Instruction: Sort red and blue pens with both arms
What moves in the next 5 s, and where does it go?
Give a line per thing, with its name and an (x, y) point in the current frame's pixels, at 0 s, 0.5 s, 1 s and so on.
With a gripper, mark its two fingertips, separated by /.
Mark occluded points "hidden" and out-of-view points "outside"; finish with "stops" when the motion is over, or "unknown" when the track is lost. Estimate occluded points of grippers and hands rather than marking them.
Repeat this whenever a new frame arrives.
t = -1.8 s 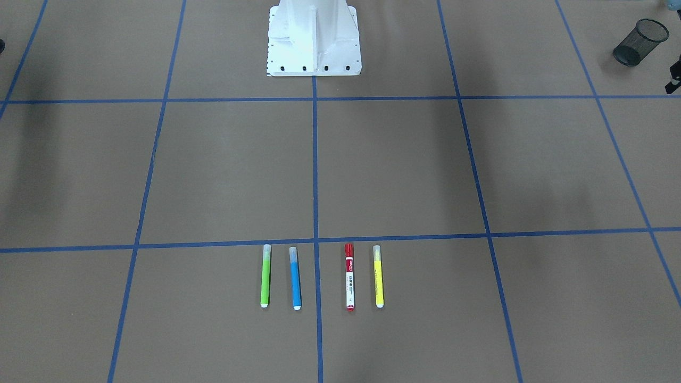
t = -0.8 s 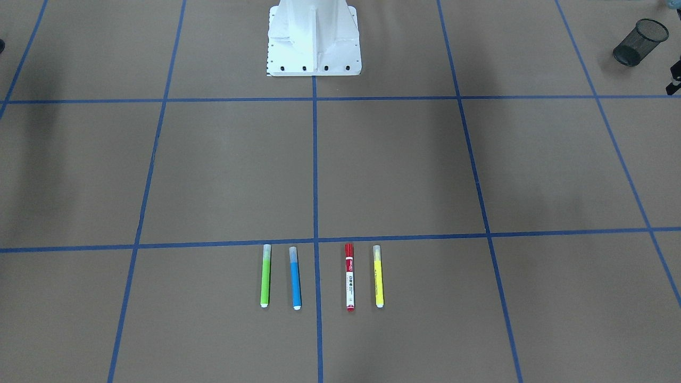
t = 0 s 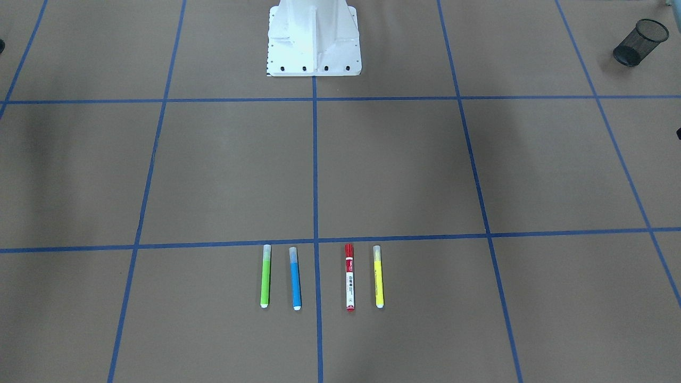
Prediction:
red and white marker: (349, 278) (349, 278) (349, 278) (349, 278) (349, 278) (349, 278) (349, 278) (347, 278) (345, 278) (335, 271) (334, 255)
robot's left gripper: outside/(662, 148) (564, 185)/(522, 165) (480, 206)/(438, 191) (420, 243)/(378, 234) (376, 253)/(338, 249) (362, 251)/(330, 249) (351, 251)/(333, 250) (349, 251)/(337, 251) (347, 251)/(340, 251) (337, 243)/(330, 242) (343, 213)/(335, 212)
robot's right gripper: outside (8, 182)/outside (38, 184)/outside (39, 184)/outside stops

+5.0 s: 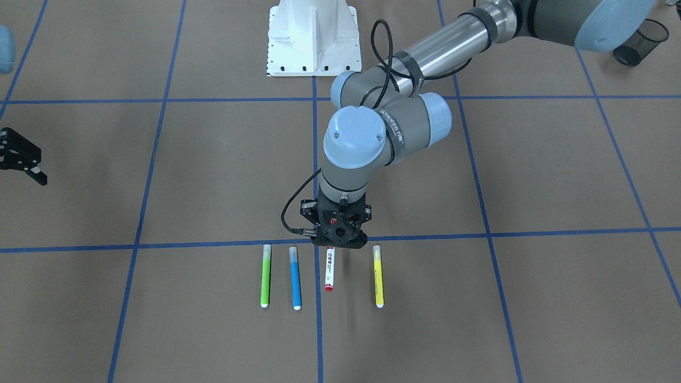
red and white marker: (331, 256) (449, 203) (567, 151) hidden hidden hidden hidden hidden (672, 2) (663, 5) (651, 14)
robot's left gripper: (342, 215)/(334, 214) (413, 153)/(404, 151) (550, 114)/(539, 112) outside outside outside outside outside outside outside outside/(647, 1)

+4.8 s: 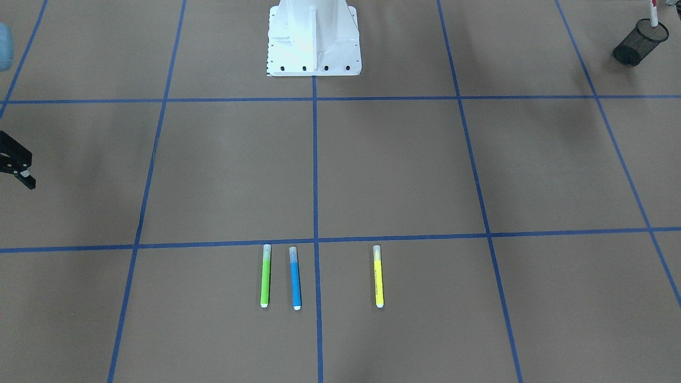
red and white marker: (653, 7) (647, 27) (643, 40) stops
robot's left gripper: outside (641, 1)/(645, 4) outside/(665, 6) outside outside outside outside outside outside outside outside
robot's right gripper: (33, 187)/outside (33, 189)/outside (33, 189)/outside (33, 190)/outside (33, 190)/outside (33, 191)/outside (36, 192)/outside (97, 192)/(48, 208) (201, 198)/(156, 209) (280, 227)/(237, 233) (314, 245)/(272, 249)

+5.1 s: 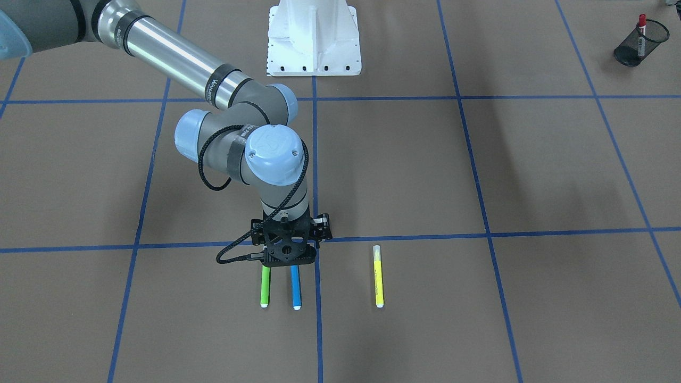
blue pen: (295, 279) (295, 279) (295, 279) (295, 279) (297, 278) (300, 277) (301, 276) (302, 274) (243, 262) (199, 254) hidden
robot's right gripper: (316, 245)/(274, 249) (315, 251)/(276, 254) (306, 257)/(285, 259) (305, 260)/(286, 262) (304, 259)/(290, 260) (302, 259)/(293, 260) (311, 256)/(304, 257) (310, 249)/(302, 250) (257, 242)/(249, 244) (158, 210)/(148, 212) (29, 181)/(18, 182)

